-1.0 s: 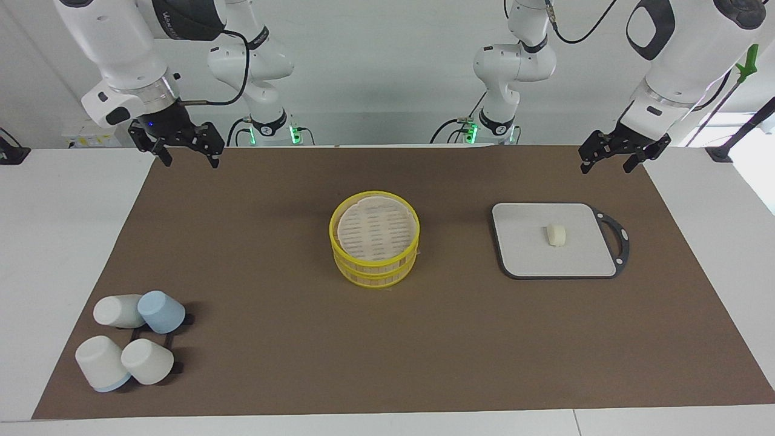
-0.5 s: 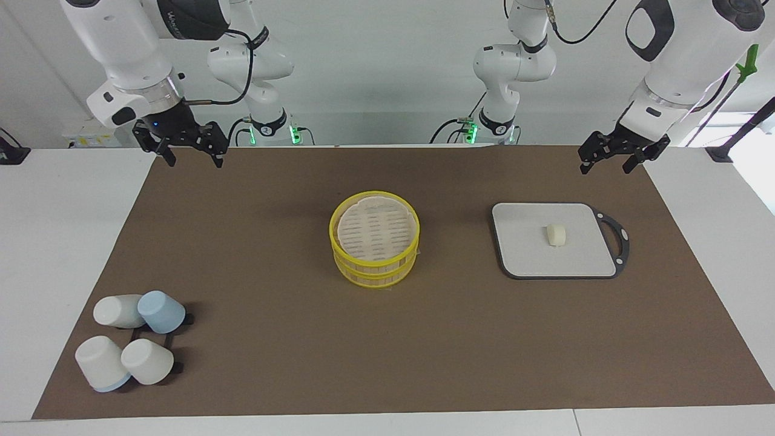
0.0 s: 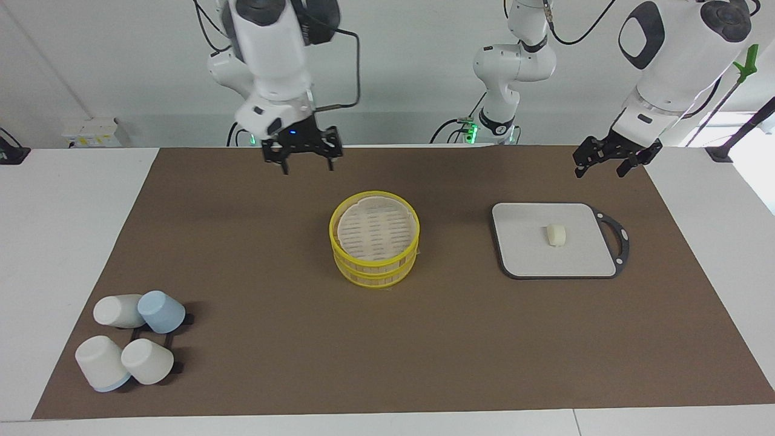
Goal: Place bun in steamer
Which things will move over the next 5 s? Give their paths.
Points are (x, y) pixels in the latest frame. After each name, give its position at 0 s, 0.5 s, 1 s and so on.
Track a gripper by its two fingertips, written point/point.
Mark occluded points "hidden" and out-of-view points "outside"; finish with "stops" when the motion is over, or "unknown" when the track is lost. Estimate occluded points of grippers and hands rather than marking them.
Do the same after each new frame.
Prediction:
yellow-rimmed steamer lid: (374, 233) (374, 233) (374, 233) (374, 233) (374, 233) (323, 227) (216, 214) (155, 217) (140, 217) (153, 216) (259, 213)
small white bun: (556, 235) (556, 235) (556, 235) (556, 235) (562, 231) (547, 219) (498, 206) (413, 217) (388, 233) stops
robot's left gripper: (581, 175)/(620, 174) (560, 204)/(594, 205) (544, 228)/(576, 230) (545, 234)/(566, 236) (552, 234)/(563, 234) (561, 211)/(574, 211) (509, 201)/(521, 198) (391, 220)/(403, 217) (378, 236)/(389, 234) (372, 237)/(400, 231) (440, 204)/(473, 195)
robot's right gripper: (287, 172)/(328, 169) (397, 219)/(433, 216) (401, 228)/(435, 224) (405, 230)/(427, 227) (412, 231)/(420, 230) (407, 224)/(410, 223) (281, 196)/(285, 195) (209, 200)/(213, 199) (195, 199)/(199, 198) (203, 198)/(206, 197) (320, 194)/(323, 193)

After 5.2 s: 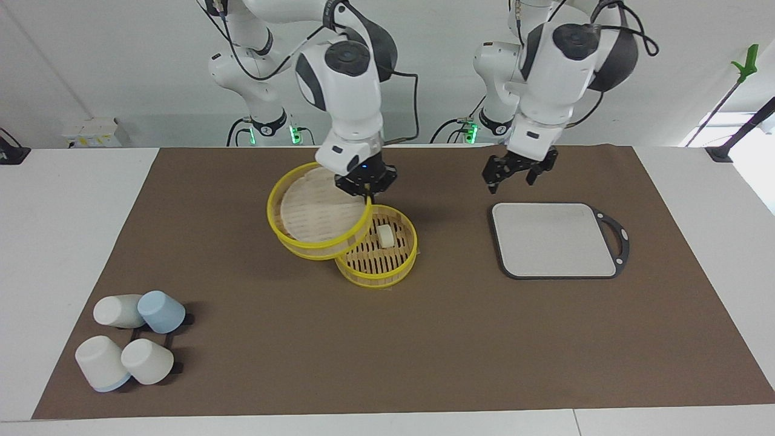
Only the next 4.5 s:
yellow-rimmed steamer lid: (318, 211) (370, 235) stops
robot's left gripper: (496, 191)/(531, 183) (555, 175)/(592, 172) (569, 159)/(607, 155) (573, 169)/(611, 165) (578, 166)/(616, 163) (581, 161)/(620, 157) stops
robot's right gripper: (372, 205)/(375, 204) (410, 233)/(413, 233) (415, 231)/(418, 231) (416, 232)/(420, 231) (400, 229)/(432, 226) (273, 192)/(315, 196) (219, 171)/(261, 173) (205, 167)/(247, 169) (183, 173)/(225, 175) (174, 174)/(217, 175)

